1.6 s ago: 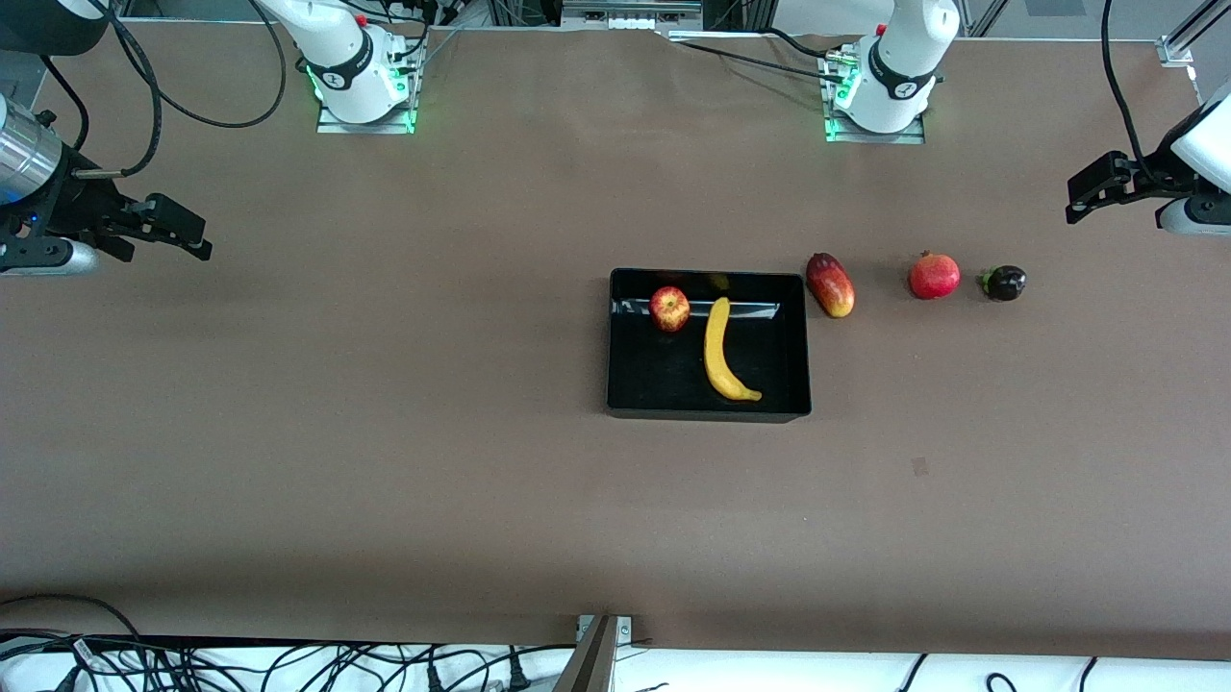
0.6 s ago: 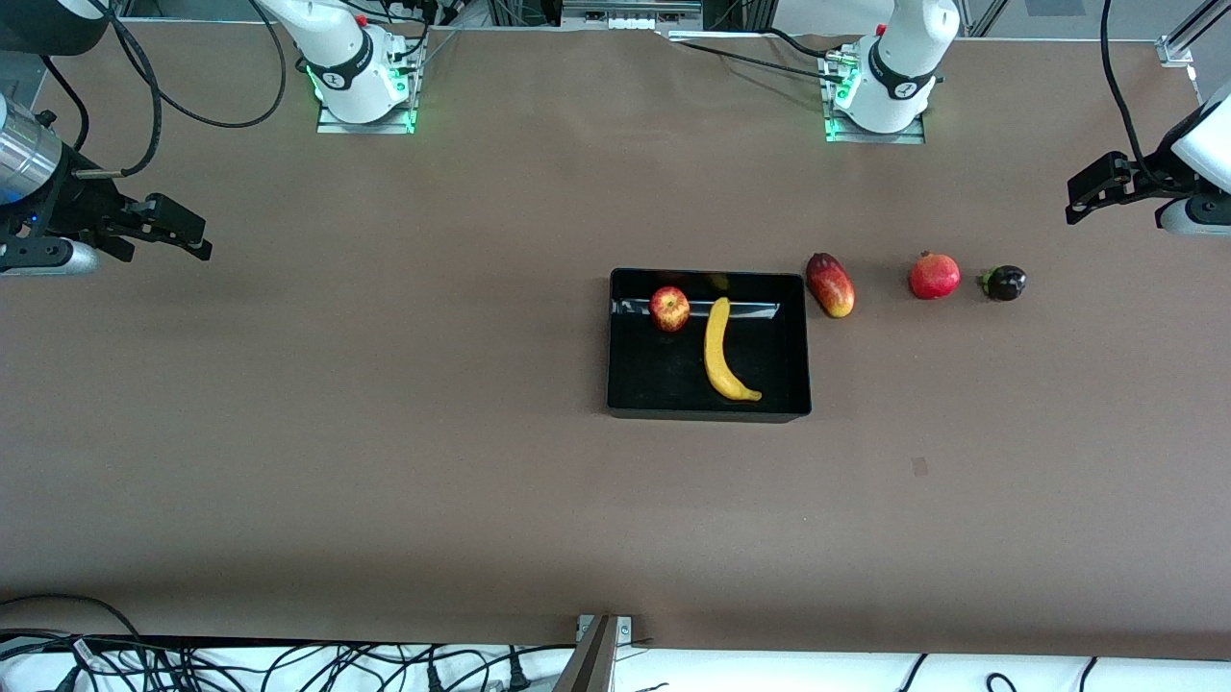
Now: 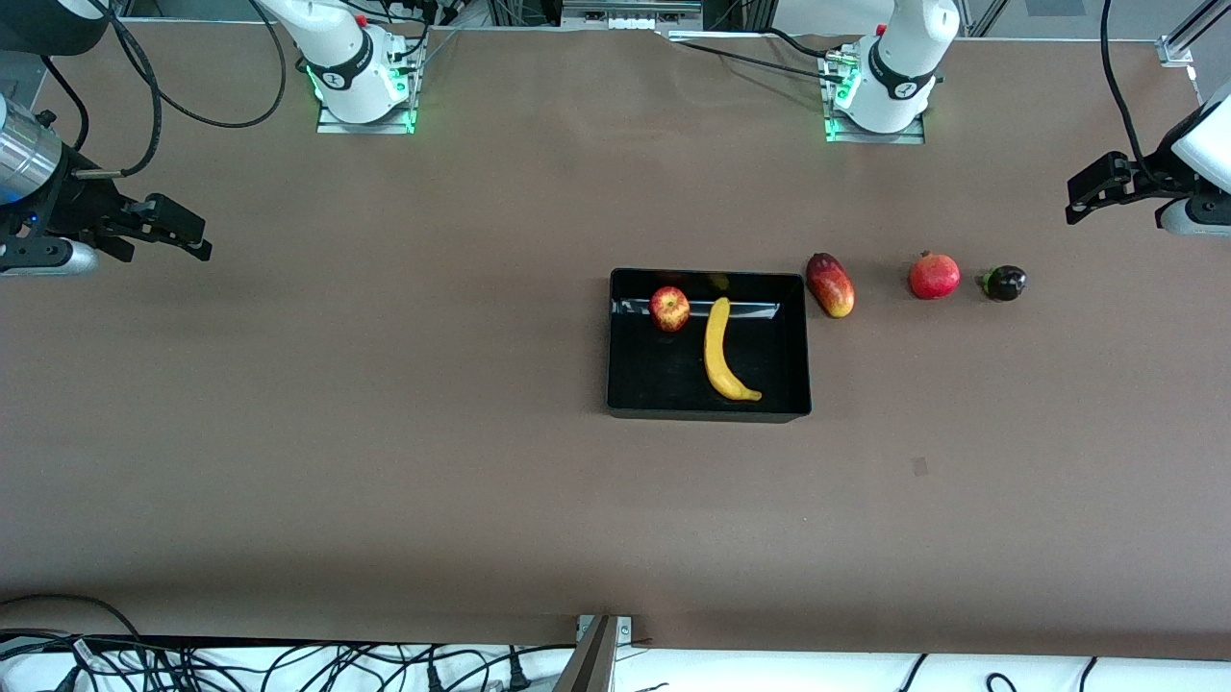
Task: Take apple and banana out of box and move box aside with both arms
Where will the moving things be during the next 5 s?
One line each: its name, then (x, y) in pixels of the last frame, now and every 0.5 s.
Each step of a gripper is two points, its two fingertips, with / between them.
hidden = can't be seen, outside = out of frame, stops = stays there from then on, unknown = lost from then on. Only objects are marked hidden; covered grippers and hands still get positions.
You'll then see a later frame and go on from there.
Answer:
red-yellow apple: (669, 308) (669, 308) (669, 308) (669, 308) (669, 308) (669, 308) (669, 308) hidden hidden hidden (831, 310)
robot's left gripper: (1071, 218)/(1153, 221) (1071, 218)/(1153, 221) (1066, 225)/(1147, 224) (937, 302)/(1000, 276) (821, 357)/(869, 322) (705, 352)/(748, 322) (660, 341)/(700, 312) (644, 335)/(681, 305) (649, 332)/(673, 311) (677, 326)/(703, 303) (832, 331)/(869, 312)

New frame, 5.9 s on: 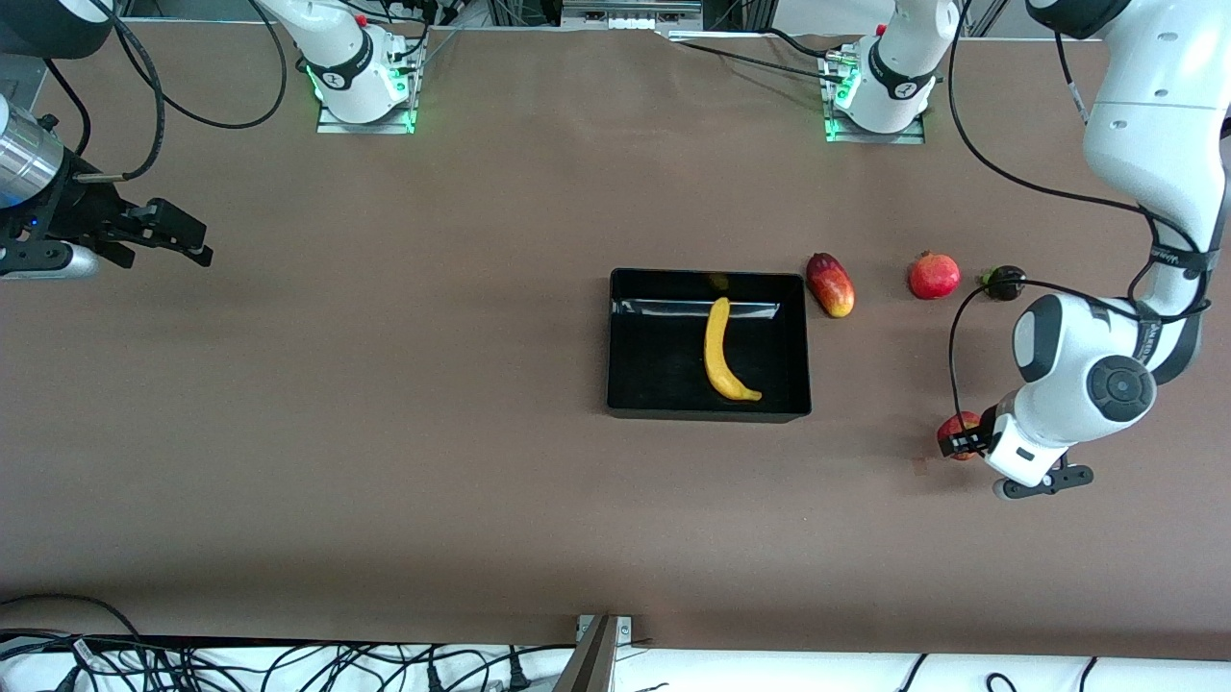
yellow banana: (723, 356) (723, 356) (723, 356) (723, 356) (723, 356) (723, 356) (723, 356) (737, 327) (808, 316) (993, 349) (1071, 401)
robot's left gripper: (950, 451)/(984, 443) (942, 458)/(985, 450) (899, 419)/(955, 402) (764, 382)/(812, 352) (719, 373)/(764, 349) (710, 378)/(753, 356) (719, 373)/(743, 360) (740, 348)/(742, 347) (800, 329)/(800, 329) (992, 375)/(992, 375) (1053, 421)/(1053, 421)
robot's right gripper: (135, 261)/(206, 260) (158, 271)/(229, 266) (180, 287)/(249, 282) (176, 288)/(246, 282) (176, 288)/(246, 282) (176, 288)/(246, 282) (176, 288)/(246, 282) (176, 288)/(246, 282) (186, 289)/(254, 283) (311, 294)/(375, 280) (538, 298)/(594, 297)

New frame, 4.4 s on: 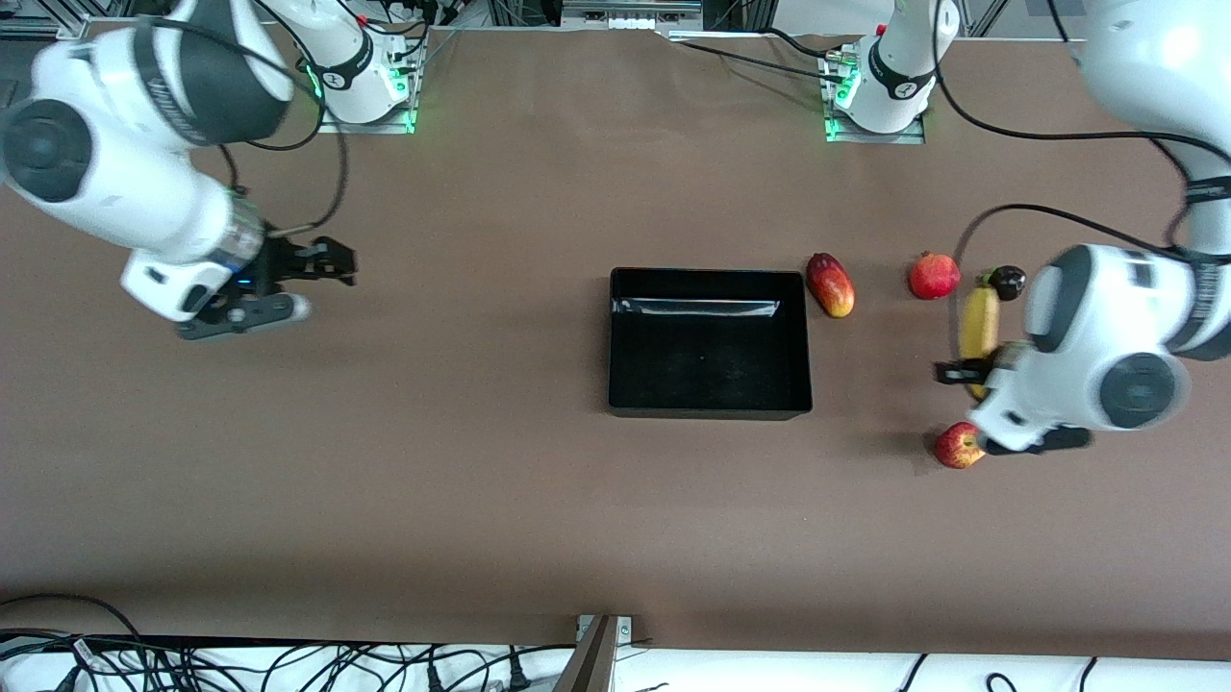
yellow banana: (979, 340) (1071, 399) (1071, 412) (1072, 420) stops
black plastic box: (708, 344) (708, 344) (708, 344) (705, 345) (662, 348) (533, 350) (405, 351) (362, 350) stops
robot's left gripper: (964, 364)/(964, 364) (1052, 417)/(1052, 417) (1054, 419)/(1054, 419) (1045, 417)/(1066, 423) (1039, 389)/(1098, 406) (1006, 363)/(1067, 371) (940, 348)/(1003, 338) (912, 355)/(969, 334) (920, 296)/(984, 277) (1012, 255)/(1086, 247) (1013, 246)/(1084, 239)
robot's right gripper: (284, 293)/(348, 279) (510, 298)/(567, 296) (596, 311)/(648, 312) (598, 327)/(628, 327) (569, 352)/(572, 352) (375, 371)/(378, 371) (264, 359)/(267, 358) (269, 344)/(280, 343) (211, 338)/(265, 334) (167, 284)/(231, 277) (147, 252)/(215, 244)

